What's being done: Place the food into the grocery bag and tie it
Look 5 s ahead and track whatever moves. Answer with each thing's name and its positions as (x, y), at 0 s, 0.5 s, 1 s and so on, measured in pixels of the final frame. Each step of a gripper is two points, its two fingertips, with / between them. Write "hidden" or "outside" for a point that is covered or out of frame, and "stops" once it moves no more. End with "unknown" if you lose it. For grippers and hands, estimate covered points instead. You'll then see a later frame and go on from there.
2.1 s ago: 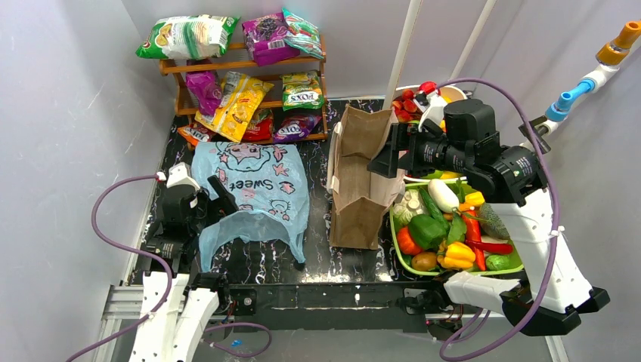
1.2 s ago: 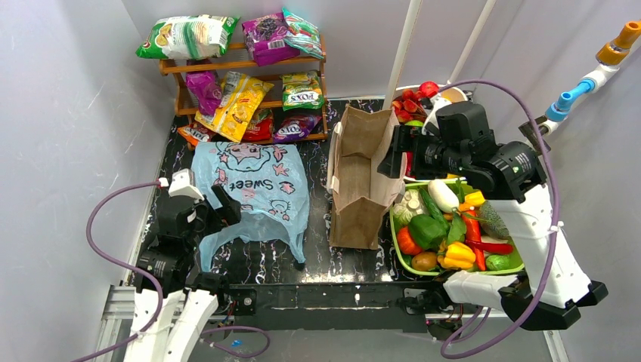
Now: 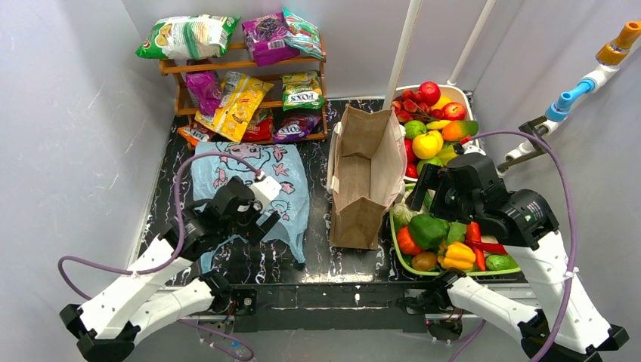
light blue plastic grocery bag: (251, 195) (252, 195) (254, 193) (272, 198) (275, 206) (278, 215) (279, 222) (281, 226) (282, 226) (287, 221) (295, 214)
robot's left gripper: (240, 202)/(263, 225) (241, 198)/(250, 215) (251, 180)/(251, 180) (251, 158)/(251, 158) (268, 204)/(268, 204) (295, 203)/(295, 203) (294, 186)/(294, 186) (291, 196)/(291, 196) (290, 198)/(290, 198) (283, 203)/(283, 203) (266, 224)/(288, 217)
robot's right gripper: (407, 200)/(440, 209) (406, 200)/(438, 209) (405, 200)/(435, 209) (405, 199)/(435, 208) (389, 199)/(414, 203) (385, 200)/(410, 203) (357, 232)/(377, 222) (320, 235)/(345, 220) (306, 234)/(326, 222) (310, 217)/(310, 217) (317, 188)/(317, 188)

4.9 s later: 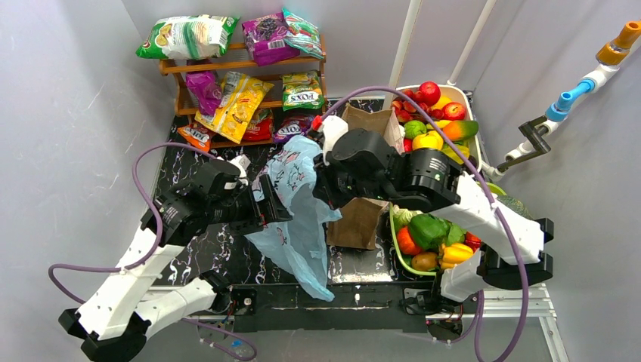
light blue plastic grocery bag: (295, 214) (293, 216) (294, 220) (295, 218) (296, 221) (289, 224) (296, 226) stops
robot's left gripper: (264, 226)/(290, 217) (261, 224)/(291, 219) (265, 224)/(295, 226) (265, 233)/(276, 233) (277, 231)/(277, 231) (282, 234)/(282, 234) (297, 226)/(297, 226) (297, 225)/(297, 225) (297, 227)/(297, 227) (287, 232)/(287, 232) (282, 233)/(282, 233)
robot's right gripper: (314, 192)/(314, 192) (311, 186)/(311, 186) (316, 187)/(316, 187) (325, 181)/(325, 181) (330, 173)/(330, 173) (322, 160)/(349, 148) (395, 188)/(427, 186) (410, 211)/(444, 219) (431, 190)/(462, 205) (433, 185)/(461, 199) (426, 194)/(453, 208)

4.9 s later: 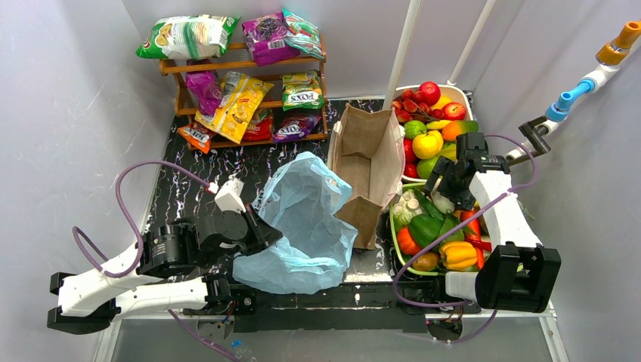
light blue plastic grocery bag: (298, 228) (299, 228) (299, 228) (299, 228) (299, 229) (296, 228) (294, 228) (288, 231) stops
white radish with green leaves: (444, 204) (444, 195) (434, 167) (399, 161) (338, 180) (328, 204) (311, 204) (294, 200) hidden (273, 253) (272, 253)
robot's right gripper: (427, 194)/(453, 208) (435, 187)/(454, 197) (437, 154)/(456, 164) (386, 160)/(391, 157) (317, 192)/(329, 189) (314, 214)/(333, 213) (290, 200)/(311, 201) (273, 202)/(296, 203) (265, 206)/(291, 202) (352, 174)/(384, 174) (420, 183)/(452, 194)

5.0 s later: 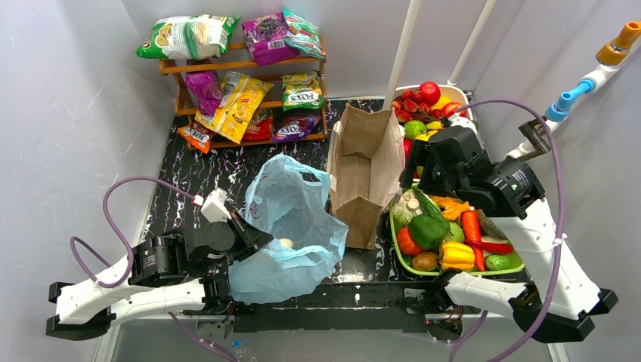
orange ginger root: (455, 208) (455, 208) (452, 208) (450, 207) (448, 204) (451, 201) (460, 184) (434, 159) (377, 171) (318, 193) (292, 207)
robot's left gripper: (272, 236)/(272, 236) (273, 237)/(273, 237) (270, 238)/(270, 238) (267, 240)/(267, 240) (265, 241)/(265, 241) (269, 241)/(269, 241) (270, 238)/(270, 238) (267, 233)/(267, 233) (264, 231)/(264, 231) (255, 233)/(255, 233) (253, 233)/(253, 233)
robot's right gripper: (401, 177)/(434, 184) (437, 199)/(465, 215) (446, 200)/(467, 220) (446, 202)/(461, 219) (449, 208)/(454, 214) (455, 200)/(459, 204) (461, 185)/(465, 189) (419, 163)/(424, 164) (365, 188)/(367, 184) (311, 203)/(315, 199) (289, 220)/(309, 199)

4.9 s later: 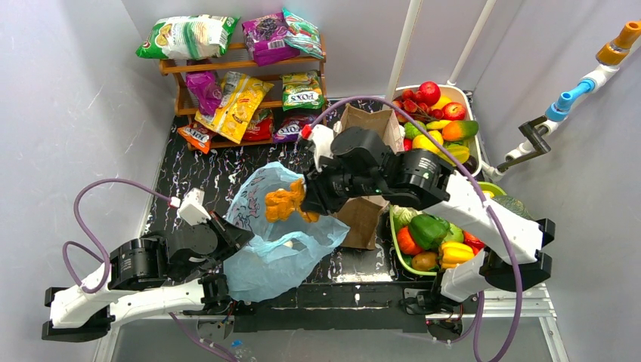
orange ginger root: (291, 203) (293, 225) (293, 235) stops
robot's left gripper: (253, 233)/(253, 233) (252, 234)/(252, 234) (253, 234)/(253, 234) (251, 234)/(251, 234) (244, 237)/(244, 237) (237, 241)/(237, 241) (243, 240)/(243, 240) stops
robot's right gripper: (303, 206)/(307, 202) (288, 218)/(309, 197) (307, 182)/(335, 163) (384, 127)/(418, 127) (417, 116)/(444, 129) (431, 105)/(448, 124) (434, 105)/(447, 121) (434, 108)/(444, 121) (432, 109)/(441, 120) (433, 112)/(442, 121) (436, 97)/(455, 111)

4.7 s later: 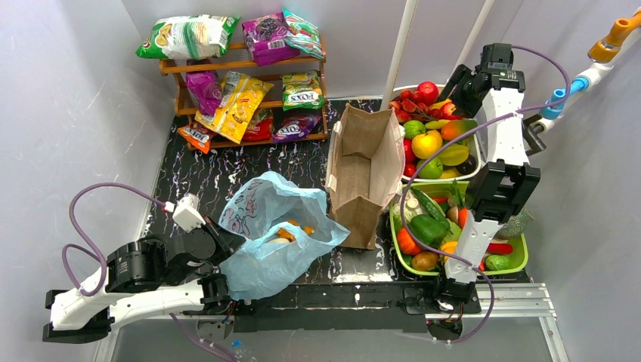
bunch of red lychees: (412, 107) (412, 107) (412, 107) (412, 107) (412, 107) (412, 107) (412, 107) (413, 104) (421, 95) (417, 96) (388, 119)
robot's right gripper: (436, 100)/(452, 113) (435, 98)/(458, 111) (444, 86)/(470, 99) (445, 71)/(472, 84) (422, 102)/(447, 112) (420, 108)/(445, 115) (414, 117)/(433, 124) (419, 118)/(419, 119) (430, 100)/(431, 100) (438, 96)/(439, 96) (419, 120)/(420, 120)

